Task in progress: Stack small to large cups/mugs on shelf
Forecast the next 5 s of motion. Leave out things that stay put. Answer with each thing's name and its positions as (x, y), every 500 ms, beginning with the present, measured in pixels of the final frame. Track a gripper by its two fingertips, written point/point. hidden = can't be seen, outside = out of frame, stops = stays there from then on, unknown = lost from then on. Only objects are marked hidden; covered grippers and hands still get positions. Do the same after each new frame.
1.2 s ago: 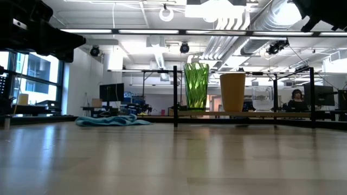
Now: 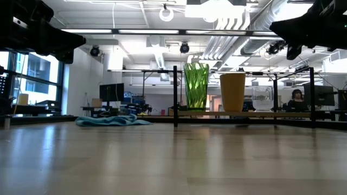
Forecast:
robot's right gripper: (271, 26)/(270, 27) (268, 50)/(267, 51) (272, 48)/(271, 49) (276, 45)/(275, 46) (276, 46)/(274, 47) (278, 43)/(277, 44) (278, 43)/(277, 44) (278, 43)/(277, 44) (278, 43)/(277, 44) (275, 46)/(274, 47) (274, 46)/(273, 47)

